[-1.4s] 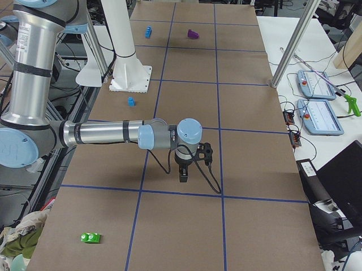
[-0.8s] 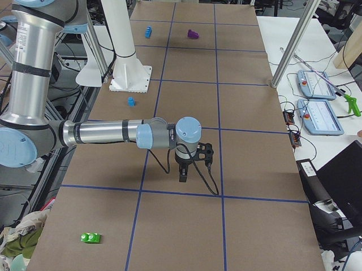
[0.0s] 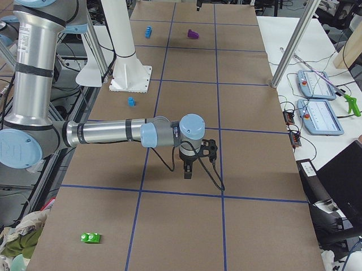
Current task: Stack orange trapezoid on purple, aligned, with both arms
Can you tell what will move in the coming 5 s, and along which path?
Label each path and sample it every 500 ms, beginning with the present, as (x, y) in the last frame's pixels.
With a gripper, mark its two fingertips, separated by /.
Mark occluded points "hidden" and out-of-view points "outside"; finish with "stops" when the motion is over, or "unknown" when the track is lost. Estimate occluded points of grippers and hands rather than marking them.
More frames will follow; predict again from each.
purple trapezoid block: (193, 34) (193, 34) (193, 34) (193, 35) (194, 37) (194, 39) (193, 56) (192, 75) (194, 78) (197, 80) (198, 81)
robot's left gripper: (198, 11)/(196, 14) (194, 21)/(192, 25) (191, 28)/(189, 32) (190, 31)/(187, 35) (189, 34)/(187, 36) (190, 37)/(189, 39) (184, 59)/(184, 61) (186, 74)/(185, 77) (186, 80)/(186, 83) (190, 79)/(190, 82) (192, 79)/(191, 82)

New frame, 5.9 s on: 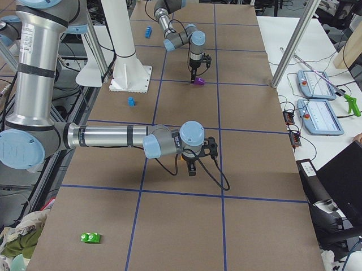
orange trapezoid block: (186, 156) (186, 156) (186, 156) (186, 156) (186, 156) (186, 156) (187, 151) (191, 126) (195, 102) (196, 83) (194, 71)
robot's left gripper: (192, 78)/(191, 83) (192, 71)/(192, 79) (191, 63)/(191, 70) (191, 62)/(191, 69) (191, 62)/(191, 69) (191, 62)/(191, 69) (191, 63)/(191, 69) (187, 53)/(187, 59) (188, 42)/(186, 49) stops
robot's right gripper: (188, 153)/(191, 171) (188, 150)/(190, 167) (185, 147)/(186, 163) (181, 145)/(183, 160) (182, 147)/(184, 162) (184, 150)/(186, 161) (184, 149)/(185, 154) (190, 130)/(190, 135) (196, 100)/(195, 105) (191, 73)/(191, 77) (191, 70)/(191, 73)

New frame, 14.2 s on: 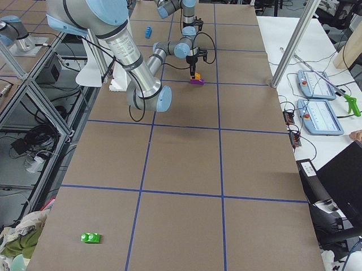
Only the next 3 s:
robot's left gripper: (188, 42)/(186, 49) (188, 42)/(186, 49) (188, 43)/(186, 49) (191, 40)/(189, 46) (197, 28)/(195, 35) (203, 11)/(199, 17) (199, 3)/(197, 8)
robot's right gripper: (194, 76)/(193, 79) (194, 76)/(193, 79) (194, 71)/(193, 79) (196, 72)/(195, 81) (199, 98)/(200, 109) (200, 133)/(203, 147) (191, 161)/(193, 179)

